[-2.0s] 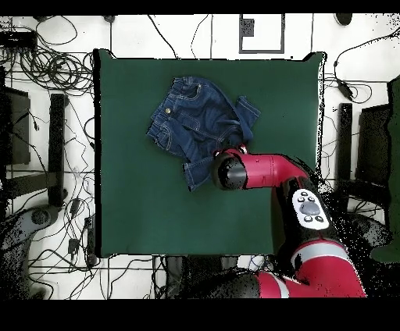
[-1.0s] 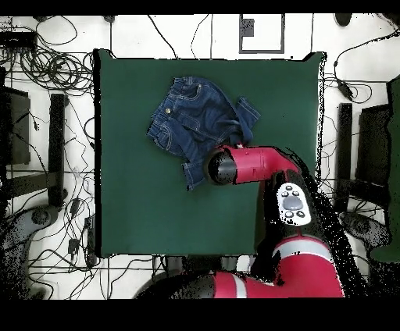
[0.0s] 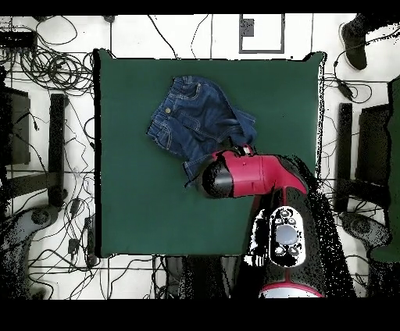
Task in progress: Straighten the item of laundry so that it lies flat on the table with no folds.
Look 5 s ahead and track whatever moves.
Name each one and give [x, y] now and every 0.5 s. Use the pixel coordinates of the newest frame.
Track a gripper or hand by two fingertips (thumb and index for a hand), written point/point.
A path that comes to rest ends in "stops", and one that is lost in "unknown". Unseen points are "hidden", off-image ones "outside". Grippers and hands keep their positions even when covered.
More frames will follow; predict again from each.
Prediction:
blue denim jeans: [201, 127] [203, 127] [204, 127] [202, 126] [198, 124] [199, 123] [202, 123] [199, 122] [196, 120] [198, 115] [208, 107]
gripper: [243, 149]/[243, 149] [251, 148]/[251, 148] [250, 148]/[250, 148] [238, 143]/[238, 143] [226, 132]/[226, 132] [239, 132]/[239, 132] [245, 136]/[245, 136] [230, 130]/[230, 130] [221, 121]/[221, 121] [228, 114]/[228, 114] [228, 113]/[228, 113]

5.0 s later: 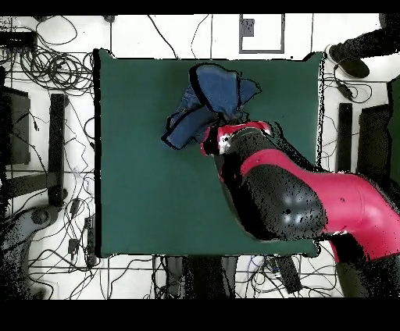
blue denim jeans: [208, 107] [201, 101] [196, 98] [196, 99] [198, 107] [198, 111] [199, 114] [200, 117] stops
gripper: [228, 113]/[228, 113] [219, 112]/[219, 112] [203, 100]/[203, 100] [202, 100]/[202, 100] [201, 121]/[201, 121] [206, 137]/[206, 137] [210, 148]/[210, 148] [229, 159]/[229, 159] [239, 164]/[239, 164] [229, 163]/[229, 163] [220, 170]/[220, 170]

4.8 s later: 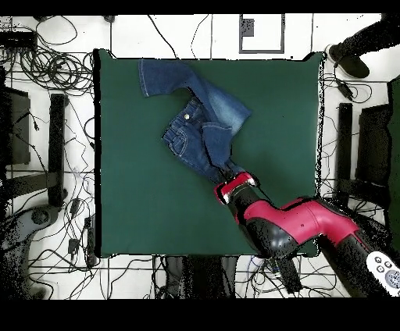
gripper: [222, 166]/[222, 166] [220, 173]/[220, 173] [227, 182]/[227, 182] [238, 190]/[238, 190] [241, 193]/[241, 193] [238, 199]/[248, 191] [235, 198]/[244, 189] [233, 185]/[243, 176] [218, 164]/[227, 155] [214, 155]/[223, 145] [220, 153]/[229, 143]

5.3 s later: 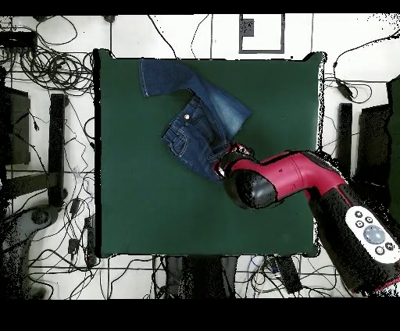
gripper: [221, 154]/[230, 145] [222, 162]/[230, 153] [224, 172]/[233, 164] [228, 176]/[236, 167] [221, 171]/[230, 162] [218, 171]/[226, 162] [222, 168]/[223, 167] [226, 164]/[226, 164] [241, 159]/[241, 159] [259, 165]/[259, 165] [267, 175]/[267, 175]

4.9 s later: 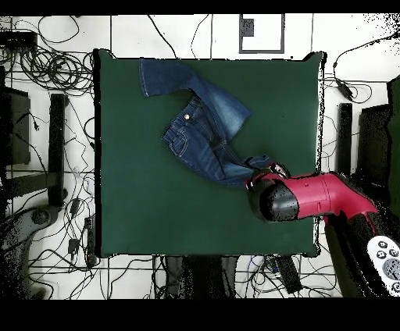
gripper: [265, 172]/[265, 172] [271, 181]/[271, 181] [275, 184]/[275, 184] [276, 184]/[276, 184] [268, 185]/[268, 185] [264, 191]/[264, 191] [270, 195]/[270, 195] [280, 198]/[280, 198] [281, 206]/[281, 206] [279, 211]/[279, 211] [278, 214]/[279, 213]

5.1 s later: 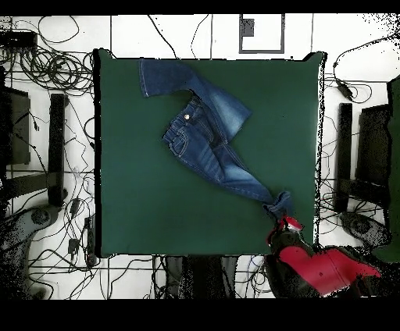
human hand: outside outside outside outside [30, 28]/[27, 37] [38, 32]/[31, 41] [38, 32]/[31, 41] [39, 28]/[34, 36] [41, 21]/[38, 28] [37, 26]/[32, 35] [38, 26]/[32, 34]
gripper: [278, 214]/[279, 212] [281, 221]/[289, 213] [280, 221]/[287, 213] [284, 226]/[295, 219] [268, 217]/[279, 210] [249, 212]/[258, 203] [239, 207]/[248, 198] [238, 202]/[246, 193] [245, 196]/[253, 186] [258, 191]/[265, 182] [264, 193]/[271, 183]

